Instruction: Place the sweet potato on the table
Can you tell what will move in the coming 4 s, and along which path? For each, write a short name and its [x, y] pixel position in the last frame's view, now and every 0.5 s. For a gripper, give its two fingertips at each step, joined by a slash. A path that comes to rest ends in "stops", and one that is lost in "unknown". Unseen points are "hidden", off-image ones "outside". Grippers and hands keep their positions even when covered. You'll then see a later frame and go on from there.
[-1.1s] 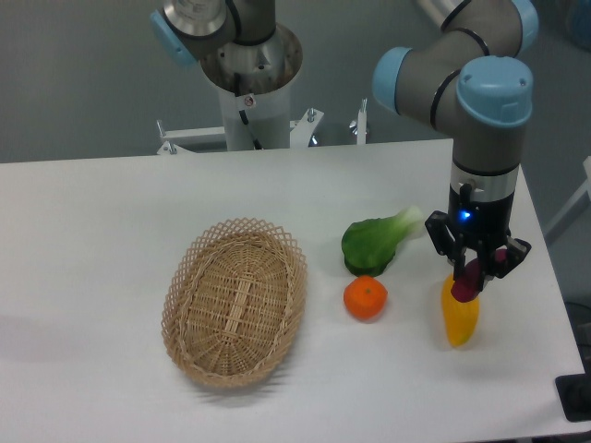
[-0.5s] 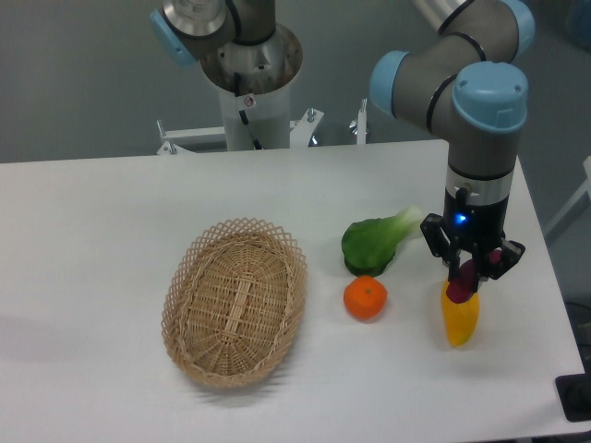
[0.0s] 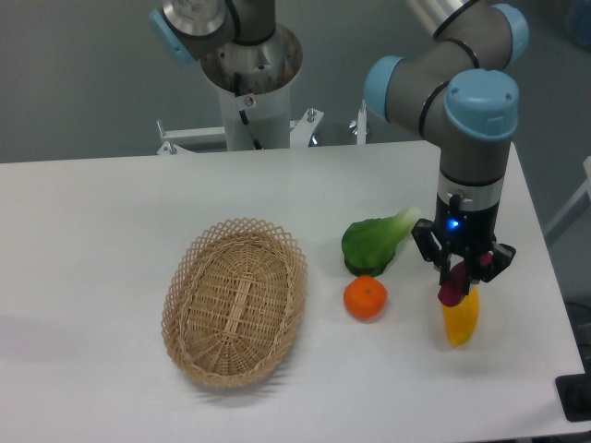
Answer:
purple sweet potato: [464, 279] [435, 315] [403, 343] [372, 357] [359, 365] stops
gripper: [466, 289]/[449, 283] [437, 322]/[419, 317] [404, 363]/[387, 360] [379, 364]/[362, 364] [365, 366]/[345, 366] [383, 366]/[331, 366] [411, 376]/[353, 380] [483, 348]/[418, 351] [531, 286]/[466, 274]

